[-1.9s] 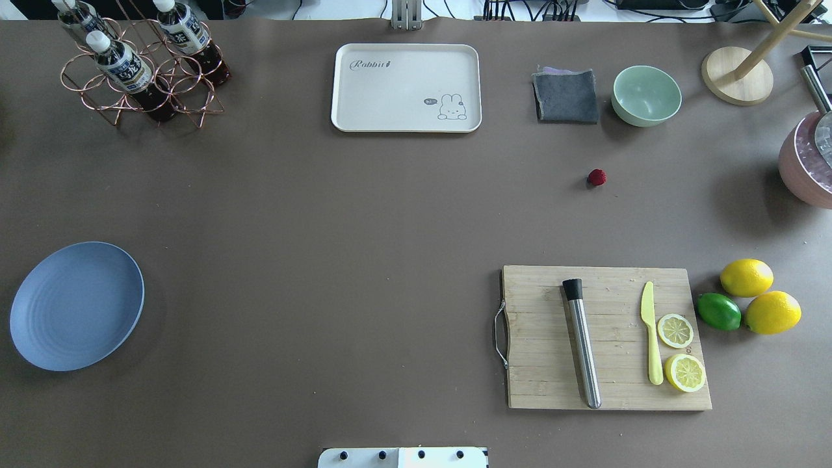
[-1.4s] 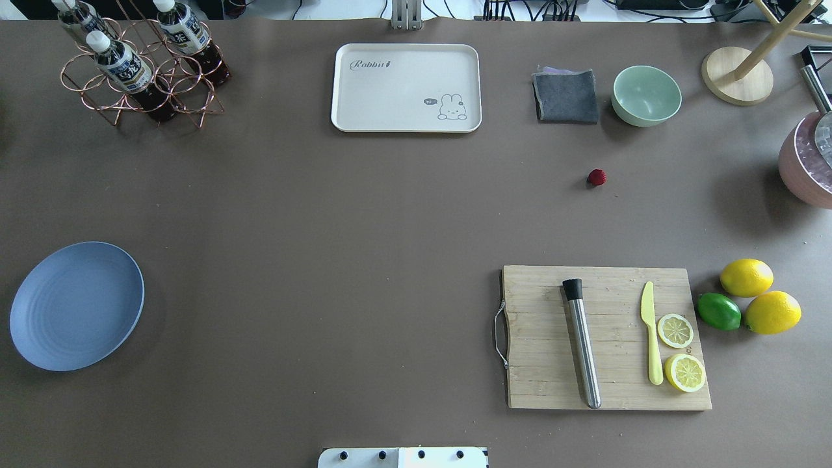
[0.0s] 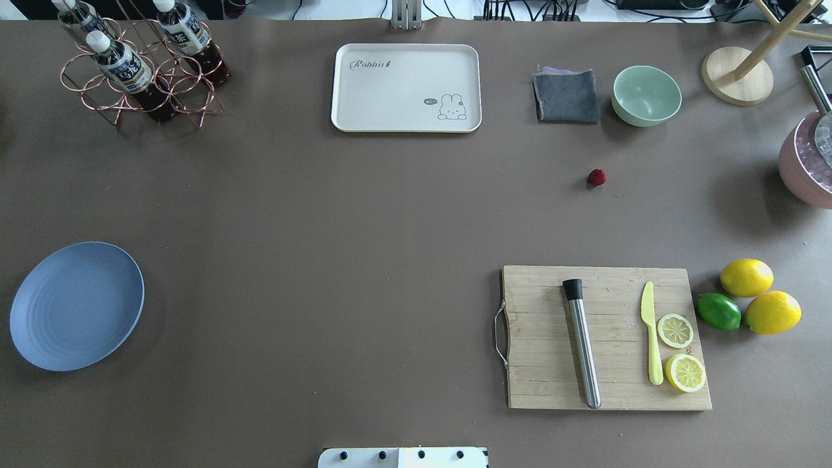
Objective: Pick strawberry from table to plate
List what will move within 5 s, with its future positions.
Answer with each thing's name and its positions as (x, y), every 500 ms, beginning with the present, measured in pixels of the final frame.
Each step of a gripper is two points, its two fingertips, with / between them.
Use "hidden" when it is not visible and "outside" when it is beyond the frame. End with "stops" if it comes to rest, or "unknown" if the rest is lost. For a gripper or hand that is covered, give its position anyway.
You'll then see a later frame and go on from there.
blue plate: (77, 306) (77, 306) (77, 306) (77, 306) (77, 306) (77, 306) (77, 306) (77, 306) (78, 305) (96, 298) (198, 238)
robot's left gripper: outside outside outside outside outside outside (3, 260)/(39, 264) (25, 275)/(53, 280) (30, 283)/(43, 287) (43, 285)/(46, 286) (142, 236)/(143, 236)

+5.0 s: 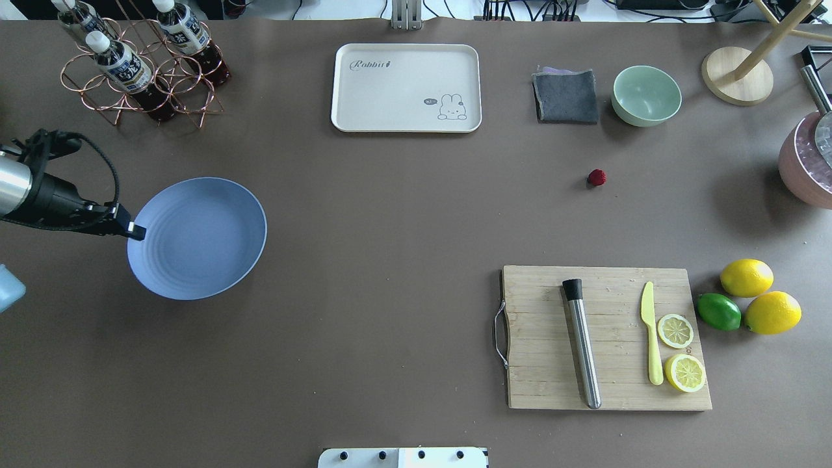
blue plate: (198, 238) (314, 232) (402, 237) (405, 241) stops
robot's left gripper: (142, 236)/(143, 236) (279, 226)/(281, 225) (341, 242)/(343, 241) (350, 248)/(352, 247) (338, 250)/(359, 244) (304, 253)/(347, 238) (259, 235)/(306, 224) (200, 225)/(250, 223) (190, 226)/(241, 225) stops
robot's right gripper: outside outside outside outside outside (794, 184)/outside (661, 173)/(707, 168) (592, 172)/(635, 169) (582, 180)/(622, 175) (578, 178)/(613, 174) (579, 178)/(610, 173)

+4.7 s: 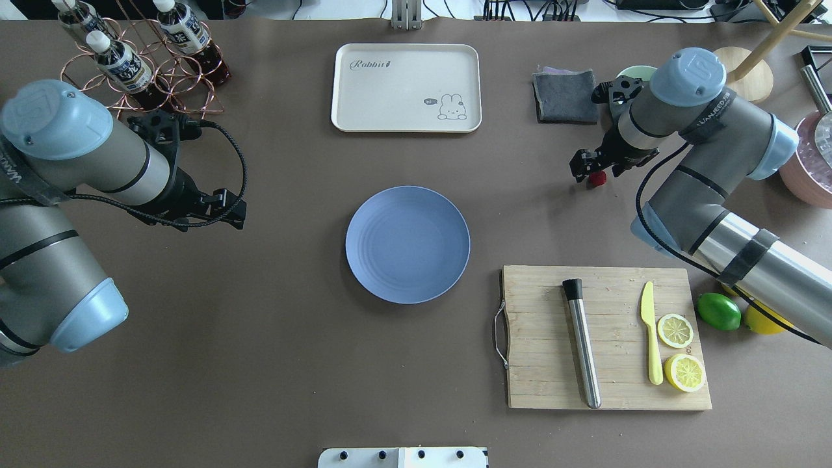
red strawberry: (597, 178) (590, 173) (576, 162) (519, 185) (450, 235) (429, 244) (419, 244) stops
robot's left gripper: (189, 225)/(239, 224) (188, 226)/(238, 224) (170, 216)/(221, 215) (102, 193)/(152, 199) (52, 174)/(102, 185) (48, 174)/(98, 185) (48, 174)/(97, 185) (48, 174)/(98, 185) (49, 174)/(99, 184) (26, 160)/(77, 169) outside
robot's right gripper: (578, 178)/(612, 173) (583, 178)/(603, 174) (570, 163)/(585, 161) (511, 179)/(527, 180) (435, 233)/(452, 235) (411, 251)/(428, 253) (404, 247)/(421, 248) (405, 241)/(423, 243) (399, 232)/(431, 235) (451, 172)/(499, 177) (611, 144)/(657, 140)

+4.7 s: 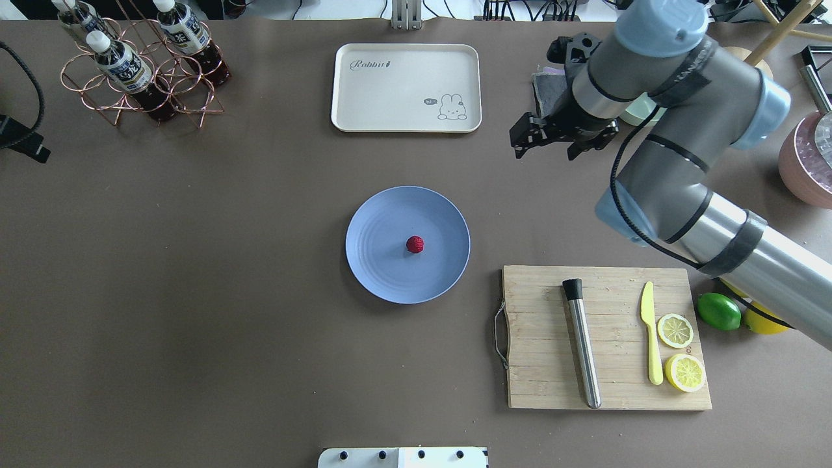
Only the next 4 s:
robot's left gripper: outside/(45, 158) outside outside outside outside outside outside outside outside
robot's right gripper: (517, 155)/(565, 156) (699, 133)/(746, 124) outside outside outside stops

